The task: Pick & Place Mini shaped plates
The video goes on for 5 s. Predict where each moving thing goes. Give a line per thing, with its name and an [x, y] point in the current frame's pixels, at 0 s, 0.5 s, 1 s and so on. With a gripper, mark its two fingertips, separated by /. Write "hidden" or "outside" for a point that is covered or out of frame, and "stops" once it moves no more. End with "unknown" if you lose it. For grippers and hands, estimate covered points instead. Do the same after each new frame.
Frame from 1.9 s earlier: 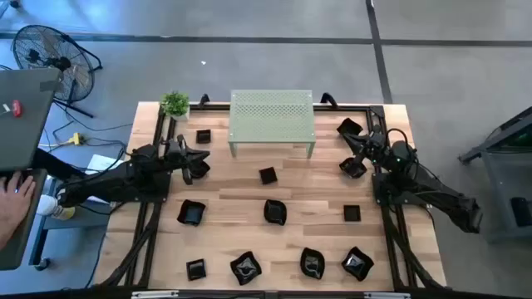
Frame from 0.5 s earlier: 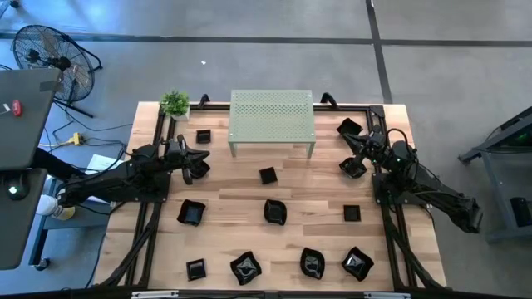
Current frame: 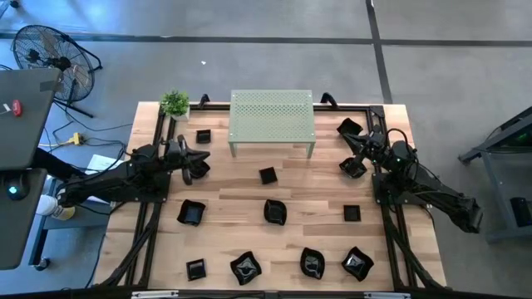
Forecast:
rounded black mini bowl: [353, 168] [353, 168] [353, 168] [353, 168] [353, 168] [353, 168] [354, 168] [355, 168] [353, 166] [330, 134] [296, 103]
robot's left gripper: [210, 155]/[210, 155] [206, 148]/[206, 148] [211, 139]/[211, 139] stops
robot's right gripper: [343, 135]/[343, 135] [343, 135]/[343, 135] [358, 120]/[358, 120] [350, 134]/[350, 134] [345, 163]/[346, 162] [341, 172]/[343, 168] [342, 171]/[345, 167] [345, 170]/[345, 170] [349, 171]/[349, 171] [320, 129]/[320, 129] [298, 114]/[298, 114]

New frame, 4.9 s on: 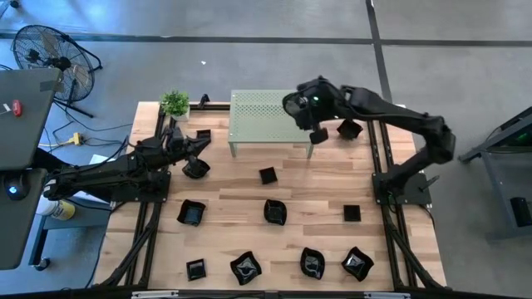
robot's left gripper: [211, 140]/[211, 140] [211, 141]/[211, 141] [211, 141]/[211, 141] [211, 141]/[211, 141] [214, 144]/[214, 144] [223, 155]/[223, 155] [214, 148]/[214, 148] [197, 136]/[200, 135] [195, 133]/[200, 132] [196, 140]/[202, 138] [200, 138]/[201, 138]
robot's right gripper: [297, 115]/[297, 115] [300, 110]/[300, 110] [302, 110]/[301, 109] [301, 105]/[299, 99] [310, 134]/[310, 134] [311, 155]/[311, 154] [311, 155]/[311, 155] [311, 152]/[311, 152] stops

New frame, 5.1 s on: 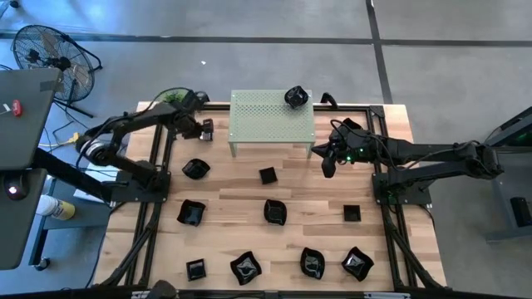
small square black plate: [205, 135] [216, 92] [237, 95] [252, 100] [256, 105] stops
wavy square black bowl: [357, 263] [357, 263] [357, 263] [357, 263] [357, 263] [357, 263] [357, 263] [357, 263] [357, 263] [356, 262] [340, 243]
robot's left gripper: [200, 135]/[200, 135] [211, 96]/[211, 96] [245, 98]/[246, 98] [244, 100]/[245, 99] [247, 103]/[247, 103] [255, 101]/[255, 101] [251, 110]/[251, 110] [231, 129]/[231, 129] [227, 133]/[227, 133] stops
robot's right gripper: [311, 149]/[311, 149] [311, 149]/[311, 149] [311, 149]/[311, 149] [311, 149]/[311, 149] [311, 149]/[311, 149] [311, 149]/[311, 149] [311, 165]/[311, 165] [333, 226]/[333, 225] [353, 252]/[350, 246] [352, 249]/[351, 248] [348, 244]/[348, 244]

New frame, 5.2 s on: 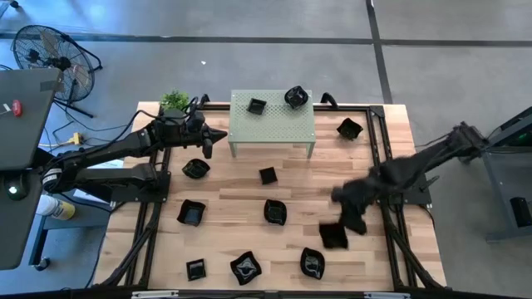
wavy square black bowl: [333, 235] [300, 154] [294, 126] stops
small square black plate: [352, 213] [352, 213] [352, 213] [352, 213] [352, 213] [352, 213] [352, 213] [352, 213] [352, 213] [351, 214] [339, 209]
robot's right gripper: [337, 224]/[337, 224] [302, 136]/[303, 136] [307, 129]/[308, 129] [305, 125]/[307, 125] [313, 112]/[315, 112] [316, 152]/[316, 152] [325, 212]/[325, 211] [350, 208]/[351, 203] [348, 207]/[347, 201] [345, 211]/[345, 207] [346, 211]/[346, 210]

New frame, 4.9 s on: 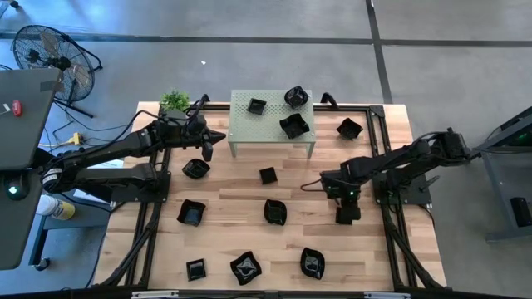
small square black plate: [344, 216] [319, 183] [294, 149] [266, 108] [254, 93] [259, 97] [258, 100] stops
robot's right gripper: [346, 210]/[346, 209] [341, 210]/[341, 210] [317, 180]/[317, 180] [272, 105]/[272, 105] [263, 100]/[263, 100] [264, 104]/[264, 104] [263, 101]/[265, 102] [265, 98]/[266, 98] [266, 86]/[266, 86] [262, 96]/[265, 92] [264, 96]/[265, 95]

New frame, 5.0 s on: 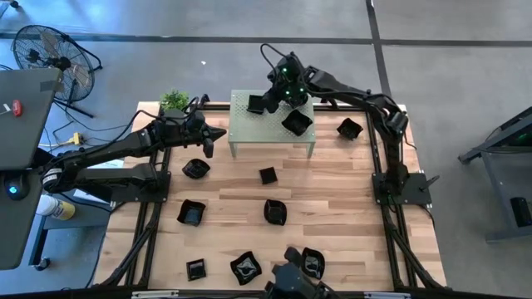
robot's left gripper: [226, 131]/[226, 131] [226, 131]/[226, 131] [226, 130]/[226, 130] [226, 130]/[226, 130] [226, 130]/[226, 130] [227, 130]/[227, 130] [231, 134]/[231, 134] [228, 137]/[228, 137] [213, 134]/[213, 134] [205, 151]/[205, 151] [200, 154]/[201, 159]
robot's right gripper: [264, 96]/[265, 95] [262, 100]/[263, 99] [265, 94]/[265, 93] [264, 99]/[264, 99] [262, 100]/[264, 99] [271, 116]/[271, 116] [263, 124]/[263, 123] [288, 125]/[288, 125] [322, 123]/[322, 123] [321, 131]/[321, 131] [321, 132]/[321, 132]

